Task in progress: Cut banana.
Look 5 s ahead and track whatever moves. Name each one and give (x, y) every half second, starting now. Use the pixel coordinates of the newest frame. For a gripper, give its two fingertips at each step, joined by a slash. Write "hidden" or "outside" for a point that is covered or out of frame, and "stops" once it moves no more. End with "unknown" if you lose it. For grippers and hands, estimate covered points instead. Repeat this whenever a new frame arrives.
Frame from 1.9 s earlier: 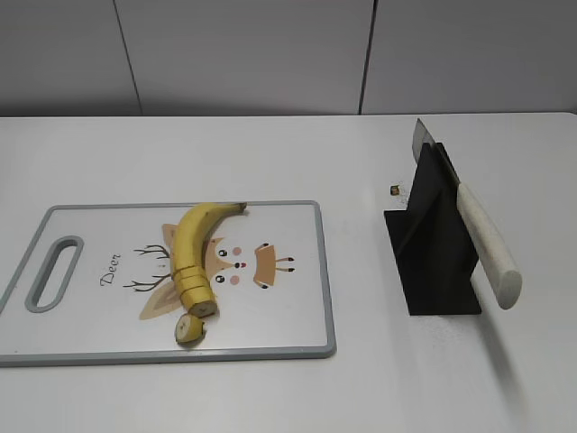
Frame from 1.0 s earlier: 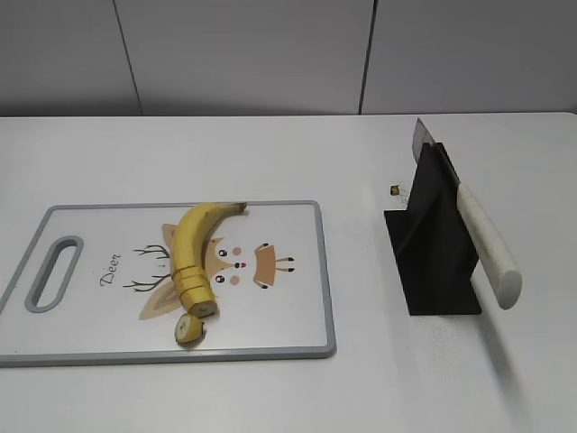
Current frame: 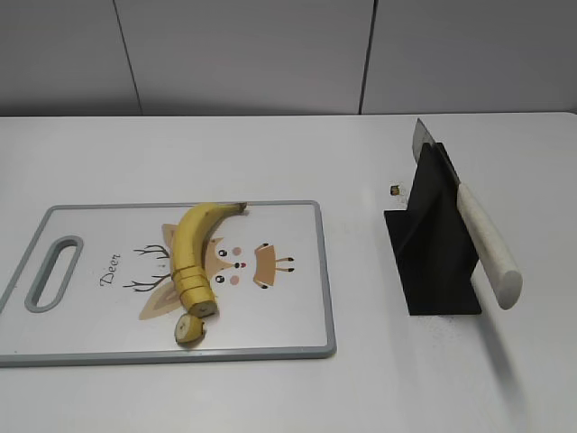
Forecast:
white-handled knife: (463, 204) (463, 204) (463, 204) (463, 204) (463, 204) (463, 204) (463, 204) (464, 204) (465, 204) (475, 179) (487, 150)
robot's right gripper: outside outside outside outside (545, 256)/outside (478, 238)/(551, 232) (464, 268)/(526, 262) (475, 282)/(495, 280) (475, 279)/(495, 278) (491, 249)/(512, 250) (520, 214)/(542, 215)

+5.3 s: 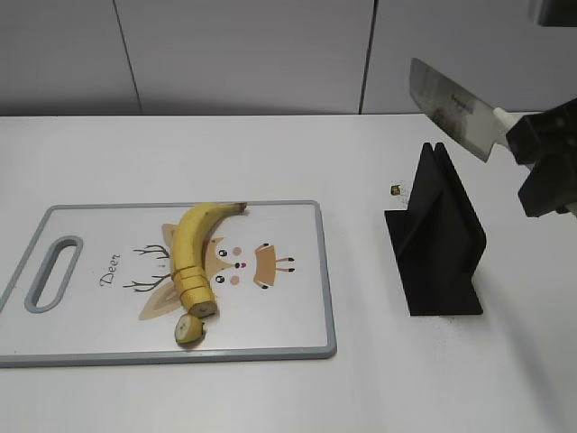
white-handled knife: (494, 131) (419, 107) (326, 117) (258, 156) (234, 179) (227, 190) (222, 202) (222, 216) (222, 230) (225, 240) (229, 251)
robot's left gripper: outside outside outside (56, 117)/(59, 175) (106, 164)/(105, 210) (113, 195)/(113, 196) (124, 247)/(124, 247) (123, 257)/(123, 257) (126, 264)/(126, 264) (128, 270)/(128, 270) (134, 290)/(134, 290)
robot's right gripper: (534, 204)/(555, 203) (491, 155)/(504, 146) (428, 139)/(430, 126) (368, 163)/(366, 151) (336, 182)/(333, 170) (323, 184)/(321, 173) (324, 210)/(322, 199) (317, 217)/(315, 205) (316, 222)/(314, 210) (315, 228)/(313, 216) (315, 249)/(314, 238)

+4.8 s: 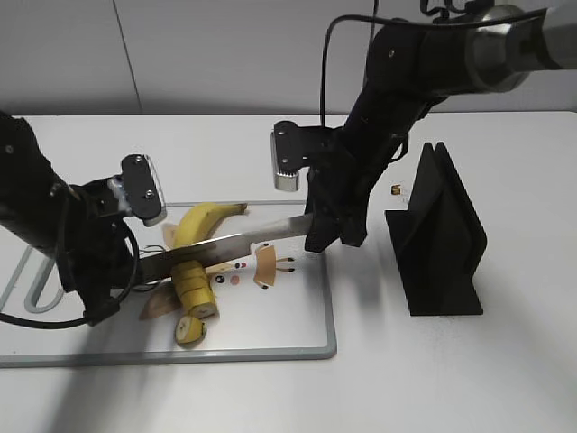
white-handled knife: (227, 247) (229, 252) (230, 253) (228, 250) (225, 239) (223, 222) (225, 199) (235, 170) (261, 139) (336, 98) (422, 98)
banana slice: (188, 270) (188, 271) (188, 271) (187, 269) (184, 262) (181, 247) (182, 222) (195, 193) (216, 160) (270, 110) (346, 85)
robot's left gripper: (132, 282)/(132, 282) (136, 294)/(136, 294) (136, 294)/(136, 294) (135, 287)/(135, 287) (131, 274)/(131, 274) (128, 257)/(128, 257) (115, 237)/(115, 238) (82, 163)/(95, 220) outside/(2, 154) outside outside
robot's right gripper: (315, 241)/(314, 230) (316, 254)/(315, 243) (316, 257)/(315, 245) (315, 254)/(314, 242) (314, 232)/(313, 220) (313, 218)/(312, 205) (320, 196)/(318, 184) (336, 171)/(334, 160) (360, 142)/(360, 130) (423, 129)/(429, 118) (490, 160)/(505, 153)

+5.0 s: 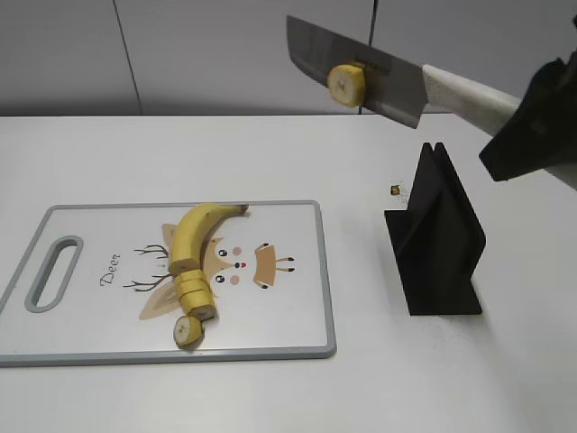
white-handled knife: (422, 98) (511, 111) (541, 99) (497, 143) (485, 162) (483, 171) (490, 168) (481, 177) (477, 182) (475, 195) (471, 210)
banana slice: (346, 85) (458, 98) (505, 93) (457, 118) (444, 134) (441, 140) (446, 138) (438, 147) (437, 149) (441, 149) (423, 165)
robot's right gripper: (490, 160)/(505, 153) outside outside (535, 213)/(556, 214) (500, 235)/(519, 236) (496, 238)/(515, 240) (506, 228)/(526, 230) (498, 244)/(517, 246) (487, 263)/(506, 264) (485, 271)/(503, 274) (473, 286)/(491, 289)

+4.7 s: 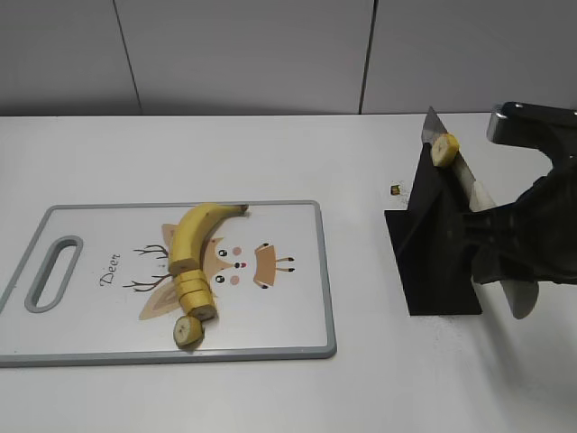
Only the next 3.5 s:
white-handled knife: (474, 204) (469, 215) stops
banana slice: (444, 150) (406, 176) (360, 185) (313, 194) (289, 198) stops
robot's right gripper: (484, 272)/(503, 274) (465, 287)/(495, 290) (470, 269)/(543, 273) outside outside outside stops

